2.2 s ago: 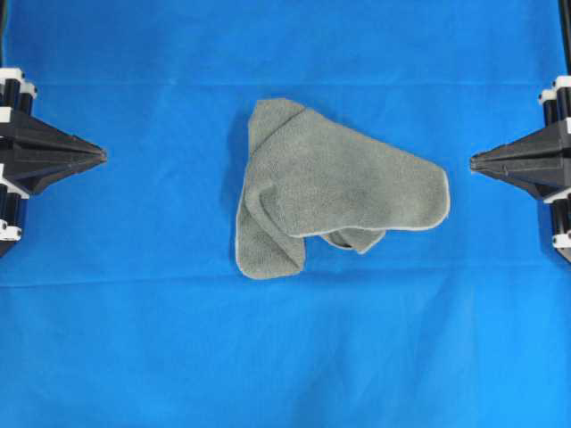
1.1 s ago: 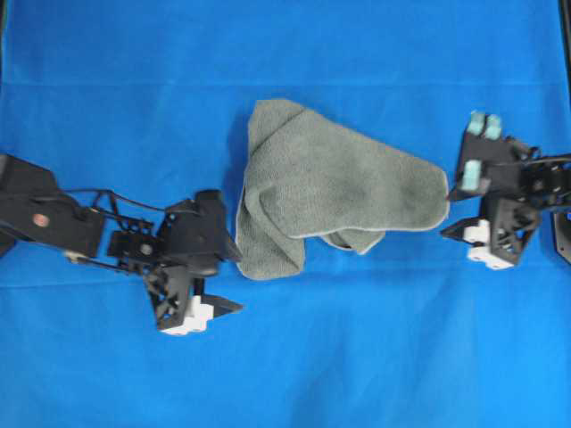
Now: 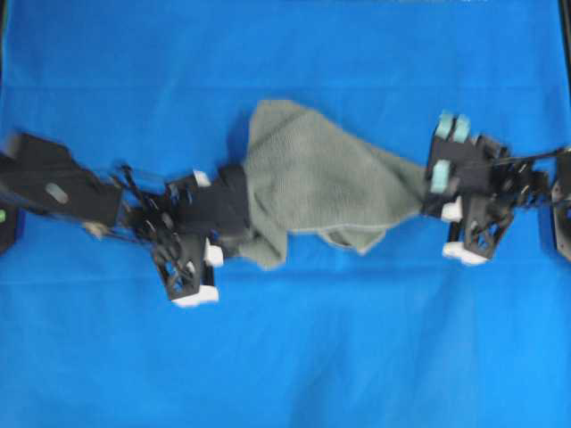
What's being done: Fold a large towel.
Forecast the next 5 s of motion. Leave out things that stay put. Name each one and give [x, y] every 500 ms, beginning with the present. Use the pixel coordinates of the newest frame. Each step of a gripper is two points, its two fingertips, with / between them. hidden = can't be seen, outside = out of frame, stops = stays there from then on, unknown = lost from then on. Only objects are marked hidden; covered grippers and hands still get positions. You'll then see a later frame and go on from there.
grey towel: [323, 184] [319, 182] [316, 126] [300, 56] [287, 142] [293, 250] [291, 245] [321, 151] [325, 181] [326, 223] [330, 226]
robot's left gripper: [239, 252]/[240, 259] [163, 204]/[161, 214] outside outside [1, 195]/outside outside [63, 115]/[66, 122] [98, 9]/[104, 15] [128, 90]/[132, 96] [165, 248]/[168, 254] [168, 304]/[169, 312]
robot's right gripper: [419, 221]/[422, 204] [468, 208]/[464, 184] [536, 17]/outside outside [557, 162]/[549, 130] outside [496, 111]/[508, 88] outside [499, 70]/[515, 57] [473, 236]/[481, 220] [481, 281]/[487, 264]

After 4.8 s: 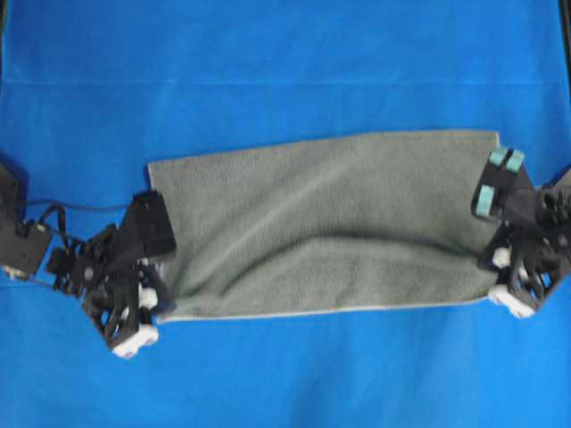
grey towel: [330, 225] [330, 227] [329, 229] [330, 229] [331, 228] [331, 221] [326, 180] [335, 121] [354, 161] [376, 172] [415, 193]
robot's left gripper: [175, 301]/[177, 308] [162, 284]/[171, 316] [160, 254]/[172, 296] [176, 153]/[191, 194] [176, 146]/[188, 183] [164, 169]/[166, 176] [149, 132]/[152, 140] [148, 147]/[149, 156] [247, 283]/[244, 294] [338, 328]/[335, 340] [484, 372]/[482, 385]
robot's right gripper: [477, 273]/[483, 257] [484, 282]/[491, 263] [474, 294]/[484, 241] [475, 168]/[507, 123] [457, 161]/[489, 123] [455, 153]/[465, 140] [473, 118]/[486, 102] [486, 60]/[501, 44] outside outside outside

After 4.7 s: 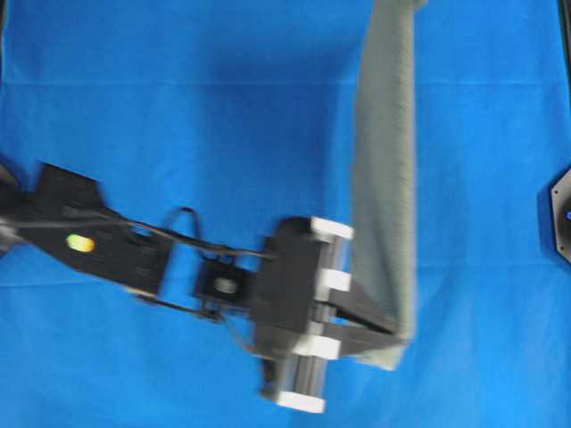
grey towel: [385, 177] [434, 203] [408, 215] [342, 216] [335, 212] [328, 210] [328, 210] [326, 202] [323, 187] [320, 172] [317, 159]
robot's left gripper: [395, 344]/[392, 357] [496, 382]/[495, 394] [318, 356]/[317, 365] [269, 344]/[269, 353] [292, 309]/[289, 362] [238, 279]/[233, 337] [228, 114]/[237, 166] [250, 42]/[272, 78] [262, 41]/[278, 60] [258, 42]/[262, 47] outside
robot's right gripper: outside outside [349, 27]/[363, 14] [300, 56]/[308, 38] [280, 51]/[294, 5] [300, 49]/outside [381, 70]/[410, 12] [385, 71]/[416, 28] [359, 73]/[386, 36] [372, 57]/[383, 43] outside

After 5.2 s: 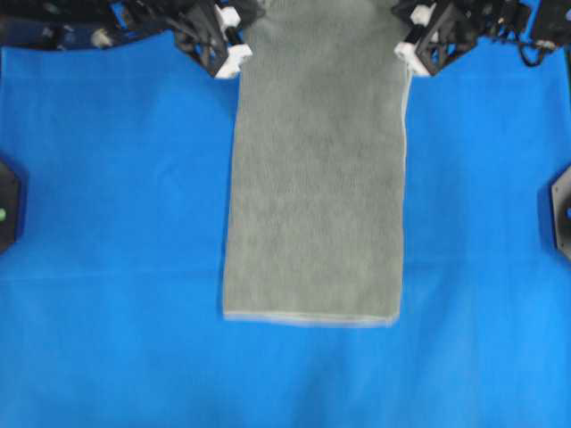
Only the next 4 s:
grey towel: [317, 153] [316, 224] [314, 233] [313, 240] [314, 242] stops
robot's left gripper: [261, 5]/[266, 12] [240, 177]/[241, 186] [229, 279]/[229, 287] [228, 278]/[225, 308] [207, 336]/[191, 382] [162, 291]/[138, 345] [76, 213]/[55, 266] [68, 183]/[55, 232] [68, 183]/[55, 232]
robot's right gripper: [389, 17]/[402, 0] [401, 176]/[408, 155] [386, 274]/[390, 255] [380, 293]/[387, 255] [390, 372]/[388, 317] [431, 296]/[431, 229] [506, 209]/[510, 140] [488, 199]/[499, 141] [487, 199]/[498, 140]

